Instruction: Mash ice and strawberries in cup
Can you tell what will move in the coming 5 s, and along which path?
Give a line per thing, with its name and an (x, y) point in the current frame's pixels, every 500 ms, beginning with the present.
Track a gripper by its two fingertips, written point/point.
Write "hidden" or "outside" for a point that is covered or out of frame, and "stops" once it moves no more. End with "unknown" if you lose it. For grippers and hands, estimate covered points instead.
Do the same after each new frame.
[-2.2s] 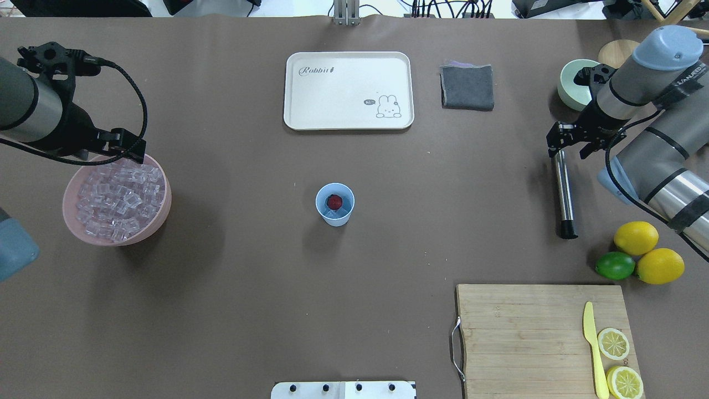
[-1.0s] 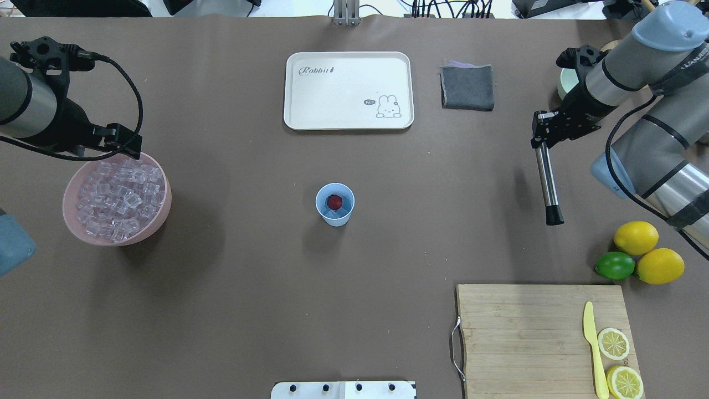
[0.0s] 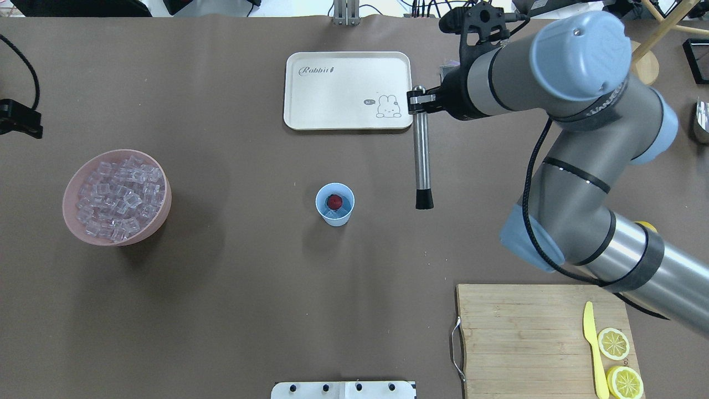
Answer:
steel muddler with black tip: (422, 149) (373, 156) (344, 159) (326, 143) (327, 151) (331, 159) (330, 152) (330, 145) (330, 146) (334, 160) (336, 159)
robot's left gripper: outside/(41, 133) outside outside outside stops
robot's right gripper: (411, 110)/(425, 109) (354, 117)/(368, 115) (323, 122)/(337, 119) (314, 108)/(328, 105) (314, 121)/(328, 118) (319, 129)/(332, 125) (319, 133)/(332, 129) (310, 114)/(324, 110) (317, 114)/(331, 110) (320, 135)/(334, 131) (321, 141)/(334, 136)

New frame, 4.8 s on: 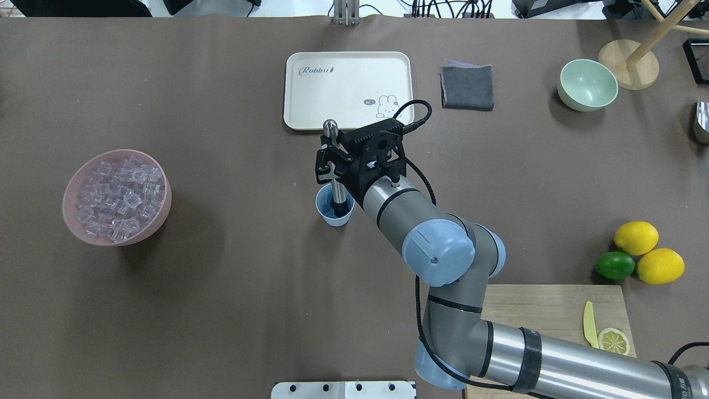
steel muddler with black tip: (336, 168) (336, 146) (336, 124) (373, 123) (442, 141) (508, 157) (529, 164) (549, 171) (564, 175) (569, 176) (573, 176)
robot's left gripper: outside outside outside outside outside/(4, 129) outside/(7, 128) outside/(7, 128) outside/(8, 127) outside/(9, 126) outside/(20, 129) outside/(21, 129)
robot's right gripper: (321, 139)/(334, 134) (319, 142)/(332, 138) (309, 109)/(323, 104) (353, 64)/(367, 60) (452, 88)/(465, 86) (495, 124)/(508, 123) (524, 134)/(535, 132) (542, 144)/(553, 143) (547, 149)/(558, 148) (549, 151)/(560, 150) (543, 148)/(568, 145)

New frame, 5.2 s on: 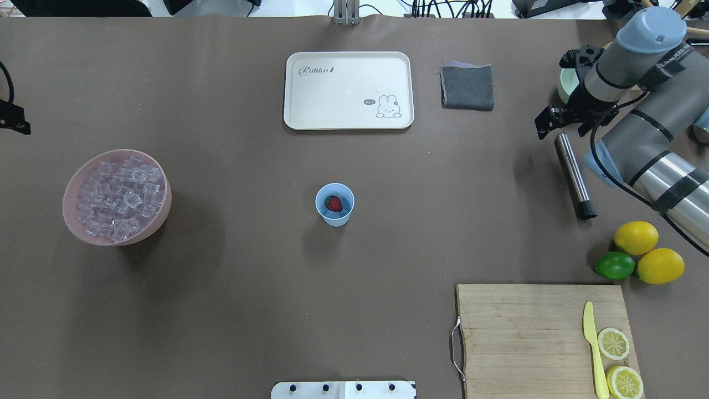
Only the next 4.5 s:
robot's left gripper: outside/(22, 128) outside/(15, 138) outside outside outside outside stops
robot's right gripper: (539, 140)/(575, 137) (547, 110)/(585, 110) (598, 88)/(636, 87) (689, 130)/outside outside outside outside stops

